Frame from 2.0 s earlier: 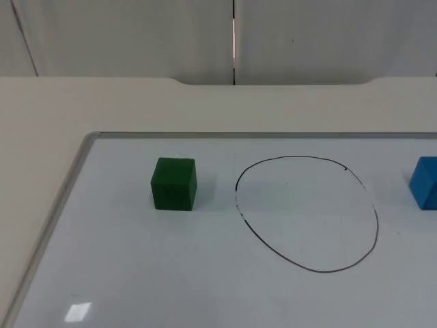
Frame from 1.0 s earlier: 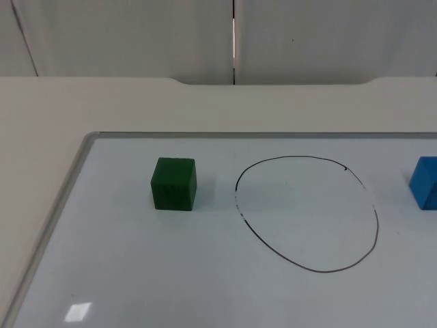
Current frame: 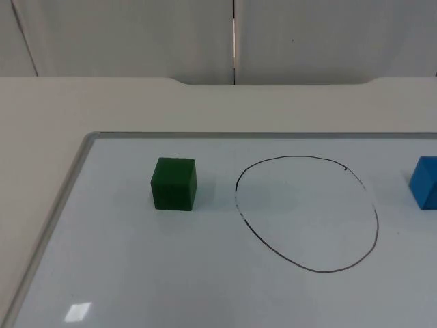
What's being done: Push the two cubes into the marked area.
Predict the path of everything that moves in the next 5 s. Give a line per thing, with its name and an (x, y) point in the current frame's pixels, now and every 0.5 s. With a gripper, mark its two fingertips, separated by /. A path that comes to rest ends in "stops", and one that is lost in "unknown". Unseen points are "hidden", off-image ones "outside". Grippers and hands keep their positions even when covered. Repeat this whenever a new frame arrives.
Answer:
robot's left gripper: outside outside/(4, 101) (23, 86)/(30, 85) (55, 68)/(56, 68) (81, 105)/(81, 105) (94, 121)/(95, 121) (90, 146)/(91, 146) (92, 131)/(92, 131) (94, 142)/(94, 141) (94, 144)/(94, 143) (97, 158)/(98, 158)

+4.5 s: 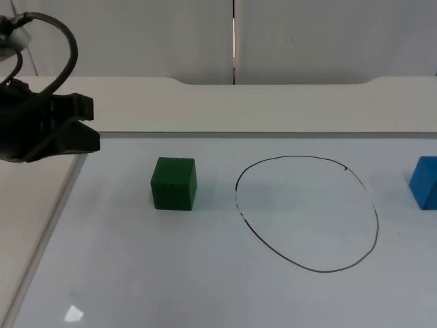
green cube: (174, 184) (174, 184) (174, 184) (174, 184) (174, 184) (174, 184) (178, 185) (186, 187) (195, 189) (201, 190) (208, 191)
robot's left gripper: (94, 144)/(94, 143) (97, 158)/(98, 158) (97, 151)/(97, 151) (112, 170)/(112, 170) (139, 176)/(139, 176) (139, 173)/(139, 173) (152, 184)/(152, 184) (171, 186)/(171, 186) (175, 190)/(175, 190) (177, 190)/(177, 190) (190, 195)/(190, 195)

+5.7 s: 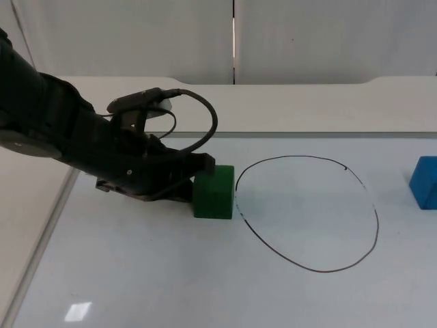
green cube: (214, 192) (221, 193) (229, 193) (232, 194) (245, 196) (252, 196) (254, 196) (262, 197) (270, 196) (277, 195) (277, 195)
robot's left gripper: (194, 196)/(194, 196) (199, 198)/(199, 198) (208, 202)/(208, 202) (212, 204)/(212, 204) (229, 213)/(229, 213) (227, 215)/(227, 215) (232, 207)/(232, 207) (239, 211)/(239, 211) (255, 195)/(255, 195) (221, 172)/(221, 172) (170, 67)/(170, 67)

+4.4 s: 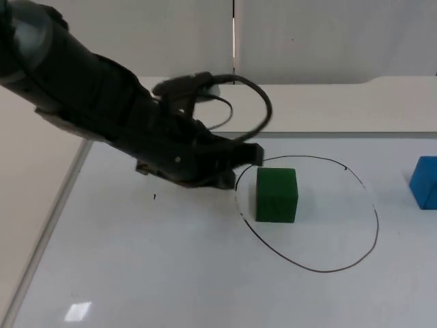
robot's left gripper: (233, 183)/(233, 183) (176, 91)/(176, 91) outside outside outside outside outside outside outside stops

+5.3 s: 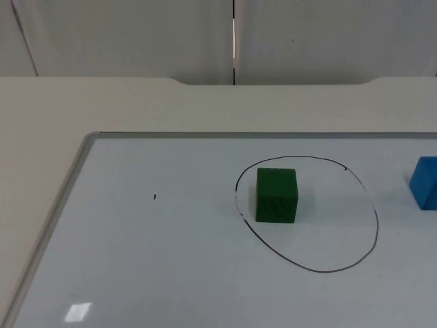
blue cube: (433, 183) (433, 183) (433, 183) (433, 183) (433, 183) (433, 183) (433, 183) (430, 183) (419, 185) (408, 187) (397, 188)

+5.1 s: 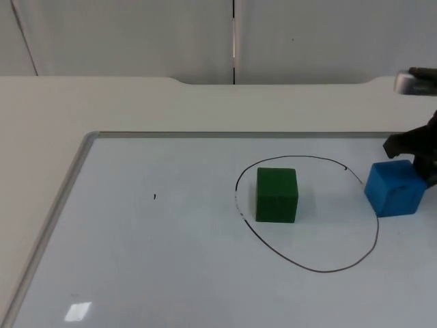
blue cube: (395, 189) (388, 190) (381, 190) (361, 193) (345, 195) (338, 197) stops
robot's right gripper: outside (436, 179)/(436, 179) outside (414, 188)/(414, 188) (397, 188)/(397, 188) (397, 189)/(397, 189) outside outside outside outside outside

